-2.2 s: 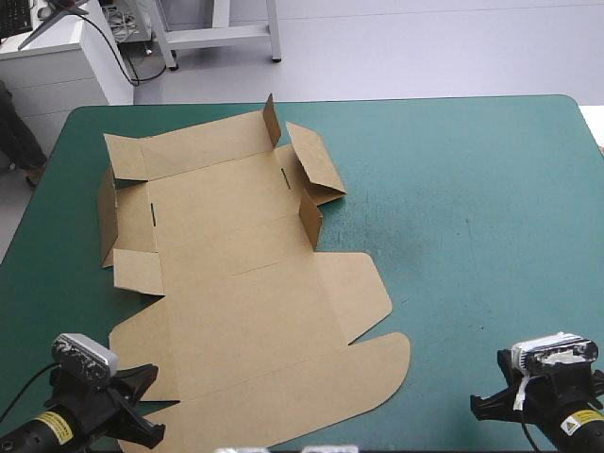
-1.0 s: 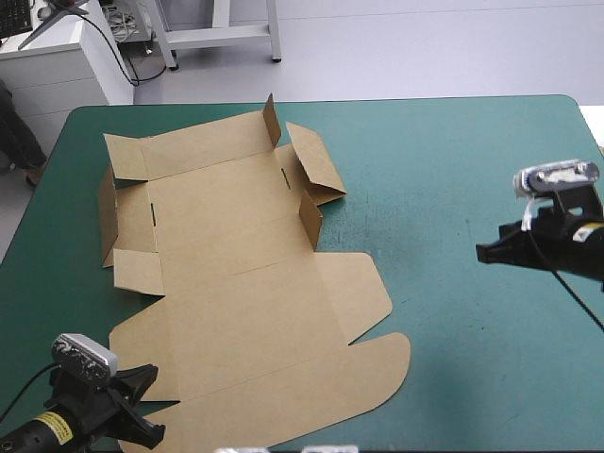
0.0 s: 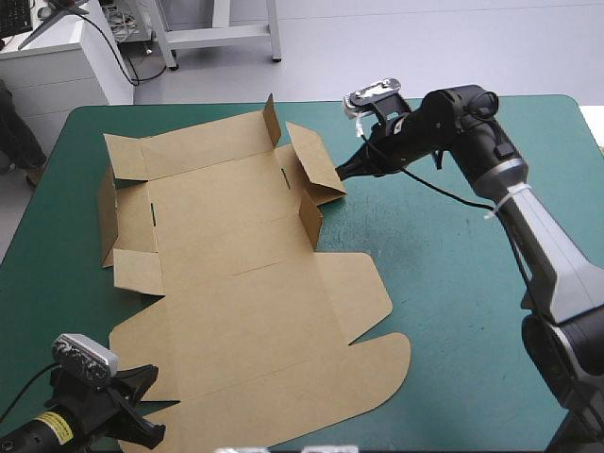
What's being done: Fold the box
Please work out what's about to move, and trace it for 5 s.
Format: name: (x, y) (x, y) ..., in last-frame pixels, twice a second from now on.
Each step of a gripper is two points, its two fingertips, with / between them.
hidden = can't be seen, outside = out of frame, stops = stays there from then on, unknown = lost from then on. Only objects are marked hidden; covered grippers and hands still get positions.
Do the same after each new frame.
brown cardboard box: (240, 281) (240, 281) (240, 281) (247, 279) (268, 275) (289, 270) (310, 272) (330, 286) (316, 305) (285, 320) (277, 325)
right gripper: (337, 173)/(369, 170) (319, 183)/(351, 183) (311, 198)/(336, 201) (308, 208)/(327, 206) (324, 210)/(339, 206) (341, 211)/(351, 205) (358, 214)/(365, 207) (376, 220)/(382, 212) (356, 230)/(359, 224) (315, 237)/(316, 232) (300, 241)/(301, 231)

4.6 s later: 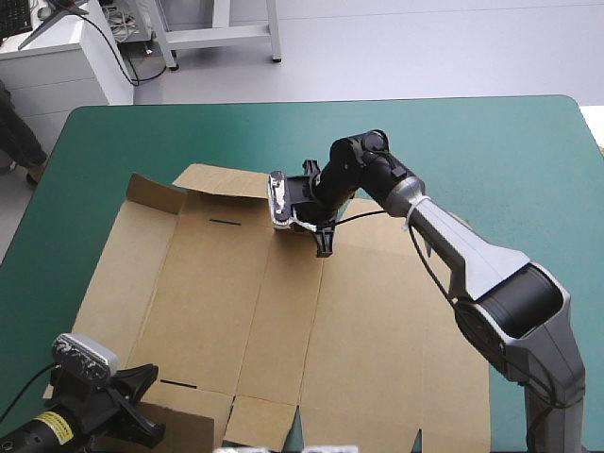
left gripper: (156, 369)/(163, 431) (156, 369)/(163, 431) (156, 369)/(163, 431) (156, 369)/(163, 431) (156, 369)/(163, 431) (171, 356)/(177, 404) (127, 299)/(128, 335) (61, 229)/(54, 253) (48, 222)/(35, 237) (83, 269)/(65, 278) (110, 309)/(89, 312)
right gripper: (307, 237)/(308, 232) (298, 242)/(299, 231) (329, 228)/(331, 207) (372, 207)/(378, 179) (478, 222)/(504, 201) (488, 338)/(514, 310) (482, 372)/(507, 340) stops

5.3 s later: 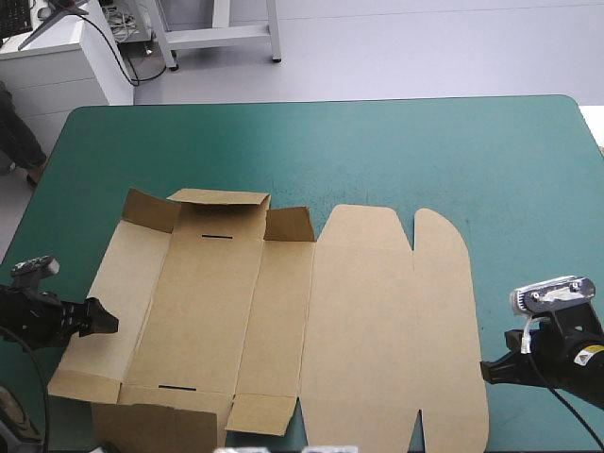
brown cardboard box: (276, 328) (281, 327) (290, 326) (288, 327) (294, 313) (322, 296) (346, 294) (351, 298) (355, 302) stops
left gripper: (117, 326)/(95, 325) (149, 335)/(132, 333) (146, 325)/(141, 325) (133, 325)/(130, 324) (159, 287)/(155, 285) (222, 221)/(218, 221) (266, 196)/(264, 200) (279, 196)/(277, 200) (292, 195)/(291, 199) stops
right gripper: (482, 372)/(507, 338) (482, 373)/(507, 338) (482, 373)/(507, 338) (482, 373)/(507, 338) (482, 373)/(506, 338) (482, 372)/(506, 338) (480, 368)/(504, 336) (477, 364)/(499, 332) (475, 359)/(495, 329) stops

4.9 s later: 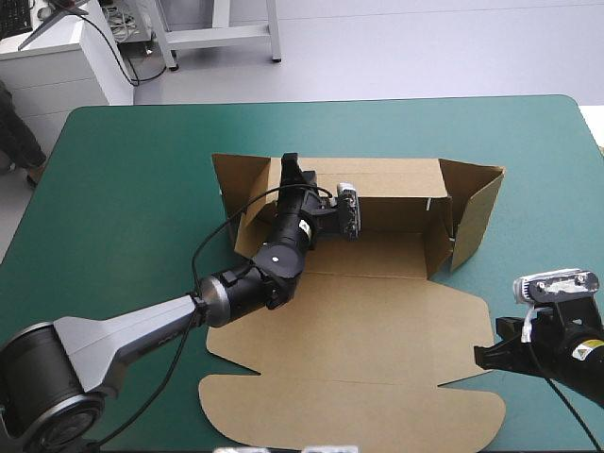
right gripper: (476, 356)/(497, 326) (476, 354)/(492, 326) (467, 338)/(461, 308) (482, 207)/(480, 192) (478, 137)/(477, 127) (468, 161)/(467, 153) (459, 186)/(458, 180) (447, 228)/(447, 222) (440, 235)/(438, 229) (426, 234)/(424, 228) (421, 232)/(419, 226)

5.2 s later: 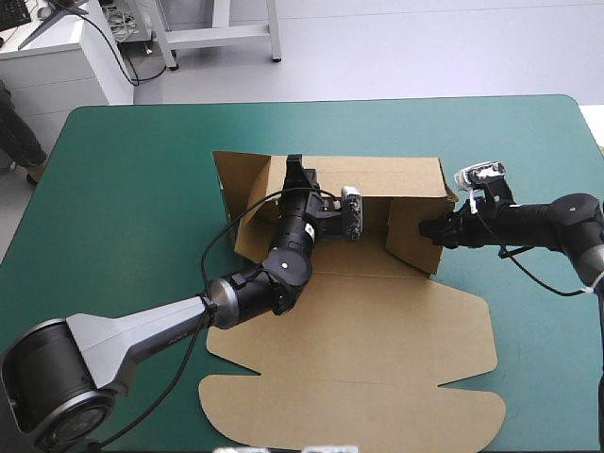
brown cardboard box: (347, 304) (346, 303) (339, 302) (335, 300) (335, 300) (335, 300) (329, 306) (348, 309) (343, 297) (341, 294) (340, 292)
left gripper: (295, 197)/(294, 201) (294, 197)/(293, 200) (287, 194)/(286, 198) (282, 193)/(281, 197) (286, 190)/(284, 199) (303, 176)/(300, 207) (344, 174)/(310, 178) (224, 137)/(148, 140) (161, 179)/(93, 180) (136, 181)/(102, 192) (122, 182)/(110, 200)
right gripper: (421, 231)/(419, 226) (423, 229)/(422, 220) (410, 236)/(415, 213) (396, 231)/(412, 210) (392, 231)/(412, 213) (390, 231)/(411, 214) (392, 225)/(418, 213) (386, 204)/(415, 208) (373, 187)/(399, 193) (374, 163)/(400, 172) (373, 162)/(398, 172)

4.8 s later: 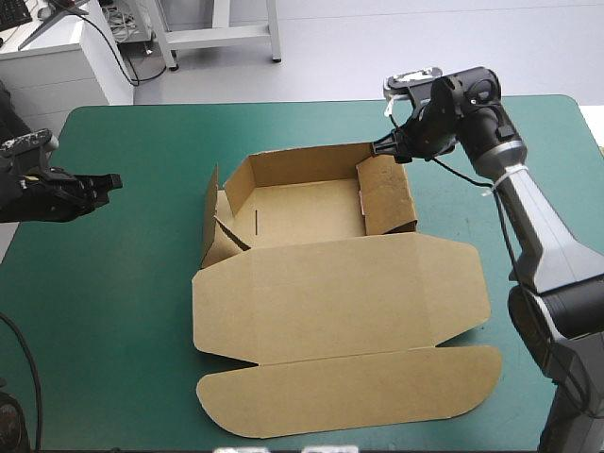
brown cardboard box: (340, 292) (340, 292) (340, 291) (348, 272) (355, 253) (353, 237) (317, 243) (297, 253) (265, 283) (267, 292) (274, 295)
left gripper: (121, 181)/(108, 199) (124, 184)/(113, 201) (126, 186)/(118, 204) (135, 182)/(129, 195) (144, 178)/(139, 186) (156, 174)/(153, 178) (169, 176)/(167, 179) (172, 176)/(170, 180) (175, 179)/(174, 184) (202, 218)/(200, 223) (200, 223)/(183, 231)
right gripper: (375, 150)/(401, 160) (372, 176)/(394, 188) (372, 185)/(392, 199) (394, 167)/(412, 180) (416, 148)/(433, 161) (430, 131)/(443, 145) (400, 134)/(411, 147) (367, 146)/(383, 159) (319, 167)/(337, 179) (310, 175)/(330, 185) (313, 183)/(337, 192)

